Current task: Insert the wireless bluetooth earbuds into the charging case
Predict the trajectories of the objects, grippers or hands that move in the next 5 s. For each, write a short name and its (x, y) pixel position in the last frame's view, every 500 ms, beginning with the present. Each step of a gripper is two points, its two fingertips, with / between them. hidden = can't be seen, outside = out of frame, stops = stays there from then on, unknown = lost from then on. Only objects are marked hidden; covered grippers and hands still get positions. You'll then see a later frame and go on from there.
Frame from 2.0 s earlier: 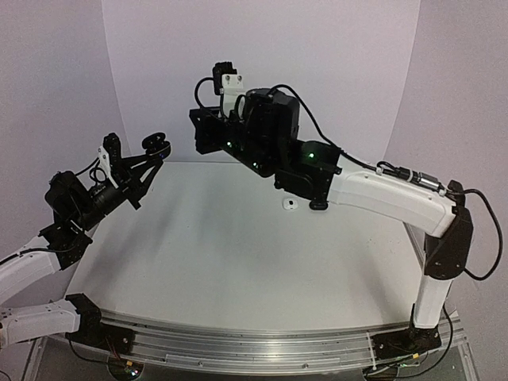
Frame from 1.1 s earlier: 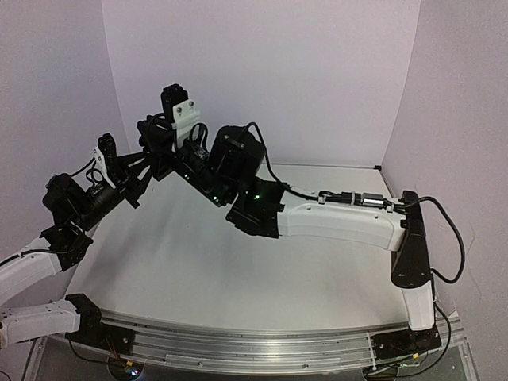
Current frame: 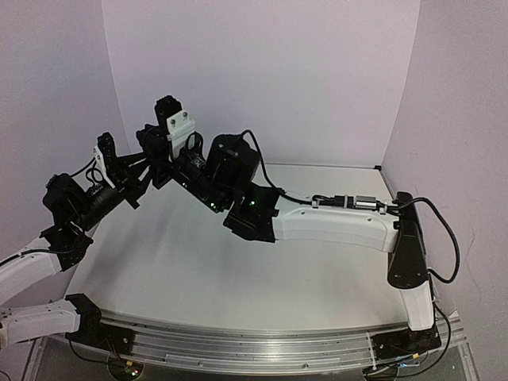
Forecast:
robot's right gripper: (140, 133)/(143, 131) (140, 139)/(144, 137) (143, 138)/(146, 136) (145, 136)/(148, 134) (145, 138)/(149, 136) (146, 140)/(152, 138) (146, 141)/(152, 138) (146, 142)/(153, 138) (144, 142)/(153, 137) (143, 144)/(154, 138) (142, 146)/(155, 139)

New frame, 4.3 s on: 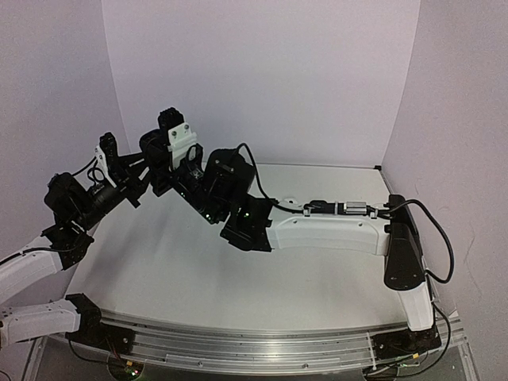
black earbud charging case: (154, 144) (156, 148) (156, 149) (156, 150) (157, 151) (157, 152) (159, 152) (174, 172) (179, 191) (181, 187) (182, 176)
robot's left gripper: (154, 152)/(159, 157) (156, 156)/(160, 160) (156, 156)/(161, 161) (156, 157)/(161, 162) (158, 158)/(162, 163) (158, 158)/(163, 163) (160, 160)/(164, 165) (169, 177)/(173, 185) (172, 188)/(174, 197) (172, 190)/(175, 200) (183, 181)/(183, 186)
robot's right gripper: (143, 143)/(153, 137) (143, 145)/(154, 138) (141, 147)/(155, 139) (138, 149)/(155, 138) (137, 149)/(154, 138) (143, 145)/(160, 134) (136, 137)/(157, 124) (184, 98)/(206, 95) (183, 149)/(203, 144) (180, 159)/(202, 153) (198, 142)/(224, 133)

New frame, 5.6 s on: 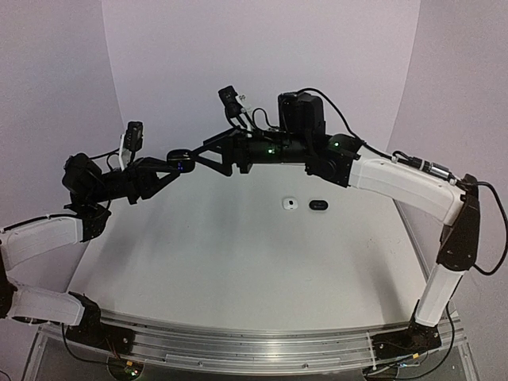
black earbud charging case: (181, 161) (184, 159) (186, 156) (225, 164) (261, 181) (259, 196) (257, 203) stops
robot's left gripper: (180, 168)/(178, 171) (181, 166)/(178, 170) (182, 164)/(179, 169) (177, 169)/(185, 183) (175, 175)/(186, 190) (176, 176)/(187, 191) (176, 176)/(187, 191) (176, 176)/(187, 191) (176, 177)/(188, 191) (157, 180)/(179, 181) (109, 216)/(136, 212)
robot's right gripper: (192, 157)/(204, 146) (183, 164)/(187, 160) (185, 162)/(186, 161) (234, 157)/(236, 158) (257, 200)/(259, 202) (259, 204)/(261, 205) (256, 203)/(262, 207) (256, 200)/(266, 205) (260, 198)/(271, 202) (280, 156)/(300, 160) (362, 215)/(388, 216)

